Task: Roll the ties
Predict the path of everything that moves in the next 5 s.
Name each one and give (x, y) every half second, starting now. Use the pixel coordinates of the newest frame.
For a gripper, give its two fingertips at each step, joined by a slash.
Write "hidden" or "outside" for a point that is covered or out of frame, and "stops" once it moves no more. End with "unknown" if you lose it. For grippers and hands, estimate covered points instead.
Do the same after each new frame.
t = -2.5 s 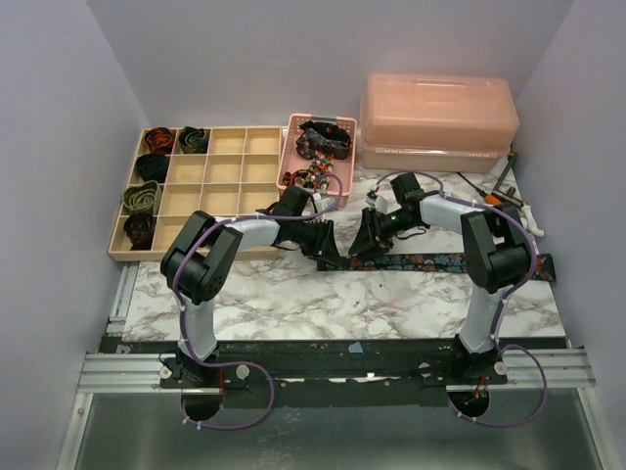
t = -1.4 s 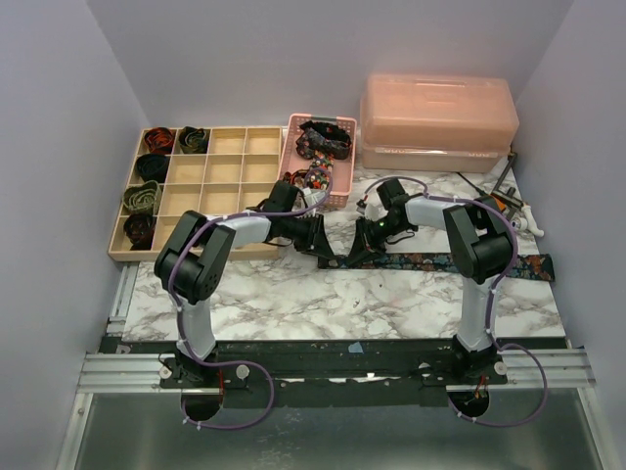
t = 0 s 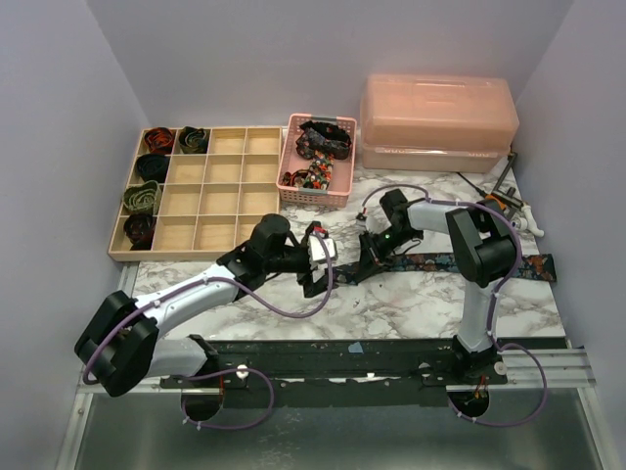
dark floral tie: (452, 263) (453, 263) (453, 263) (454, 261) (454, 260) (455, 262) (456, 276) stops
robot's left gripper: (334, 249)/(339, 285) (338, 247)/(344, 281) (339, 256)/(344, 278) (350, 266)/(351, 274) (364, 271)/(364, 277) (366, 278)/(366, 282) stops
robot's right gripper: (358, 279)/(359, 279) (355, 265)/(356, 265) (356, 267)/(359, 267) (405, 249)/(413, 251) (461, 267)/(466, 267) (439, 242)/(445, 241) (432, 272)/(437, 272) (467, 216)/(493, 210) (472, 255)/(503, 249) (496, 267)/(518, 268) (548, 258)/(559, 256)

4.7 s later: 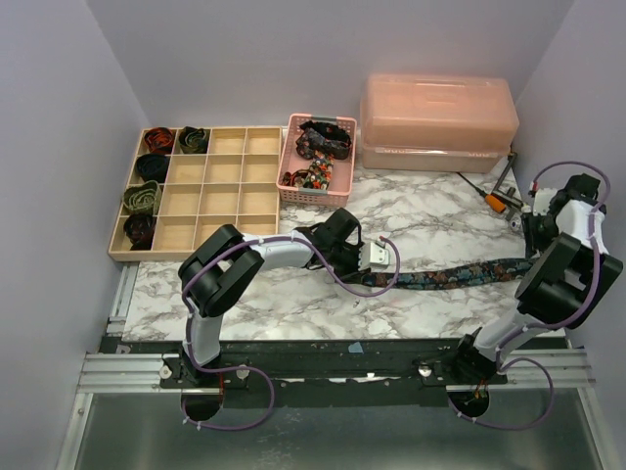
dark floral tie: (456, 278) (456, 278) (456, 278) (456, 277) (454, 277) (449, 277) (445, 275) (447, 269) stops
robot's left gripper: (362, 279)/(362, 283) (362, 279)/(361, 283) (361, 279)/(361, 282) (361, 278)/(361, 282) (361, 279)/(361, 282) (361, 279)/(361, 282) (366, 275)/(366, 279) (367, 274)/(367, 277) (365, 273)/(365, 278) (361, 269)/(362, 274) (358, 267)/(358, 271)
robot's right gripper: (528, 257)/(543, 256) (552, 259)/(563, 257) (551, 271)/(563, 268) (555, 276)/(555, 276) (547, 252)/(547, 252) (479, 268)/(484, 267) (490, 277)/(492, 277) (489, 253)/(508, 255) (479, 188)/(499, 193) (404, 250)/(410, 253) (445, 257)/(452, 259)

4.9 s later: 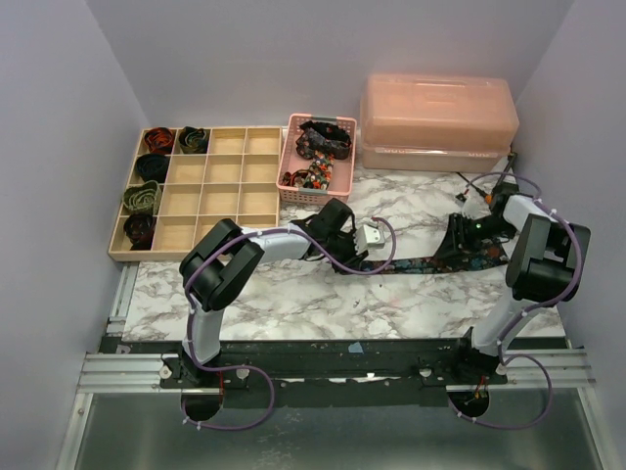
robot's right gripper: (436, 256)/(443, 259) (477, 255)/(484, 256) (427, 239)/(435, 241) (383, 259)/(388, 263) (370, 263)/(375, 266) (369, 269)/(369, 269) (369, 269)/(369, 269) (369, 269)/(369, 269) (369, 269)/(369, 269) (369, 269)/(369, 269) (367, 263)/(367, 263)

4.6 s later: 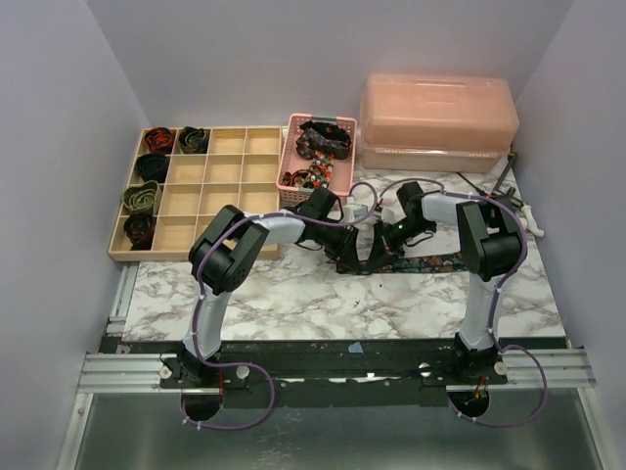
robot's left gripper: (357, 267)/(359, 269) (355, 264)/(358, 266) (337, 244)/(348, 260) (348, 250)/(354, 281) (355, 257)/(357, 283) (358, 269)/(359, 278) (358, 269)/(359, 277) (357, 268)/(359, 277) (336, 256)/(343, 276) (356, 254)/(360, 281) (362, 265)/(362, 272)

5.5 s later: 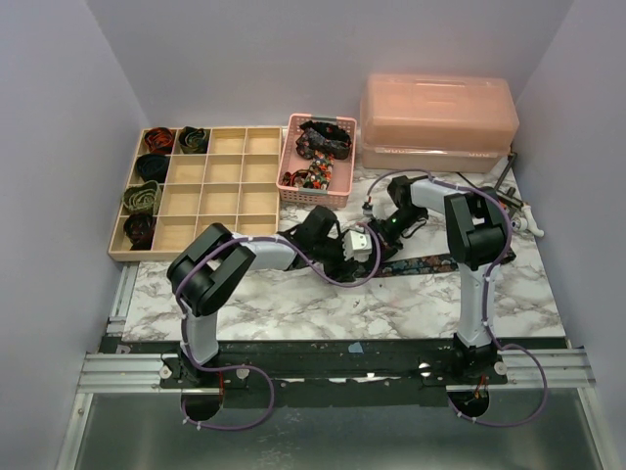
robot's left gripper: (353, 261)/(356, 279) (350, 261)/(353, 277) (347, 259)/(351, 278) (348, 270)/(350, 279) (367, 267)/(370, 278) (366, 267)/(368, 272) (363, 266)/(364, 270) (362, 266)/(364, 270) (362, 266)/(363, 271) (357, 259)/(362, 275) (351, 257)/(356, 277)

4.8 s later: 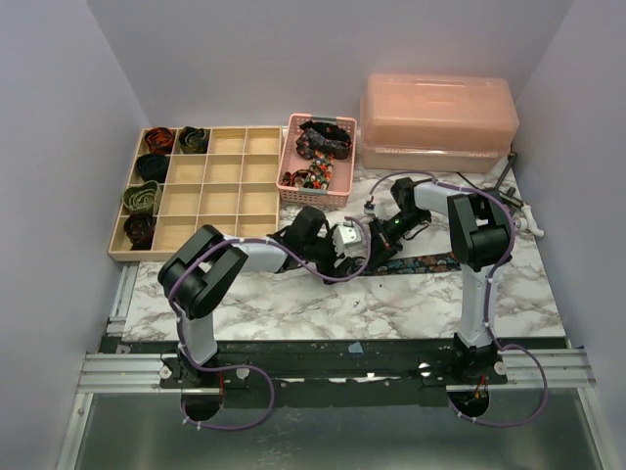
robot's left gripper: (345, 257)/(351, 278) (363, 263)/(365, 274) (369, 264)/(371, 274) (368, 266)/(369, 273) (367, 265)/(369, 272) (367, 266)/(369, 272) (365, 260)/(368, 275) (350, 249)/(357, 279) (345, 233)/(357, 264) (358, 249)/(364, 272) (364, 265)/(364, 269)
robot's right gripper: (369, 267)/(369, 267) (370, 267)/(370, 267) (371, 268)/(371, 268) (377, 257)/(383, 259) (374, 253)/(378, 256) (372, 261)/(376, 264) (380, 268)/(380, 268) (382, 272)/(382, 272) (374, 270)/(374, 270) (368, 269)/(368, 269) (371, 262)/(373, 263)

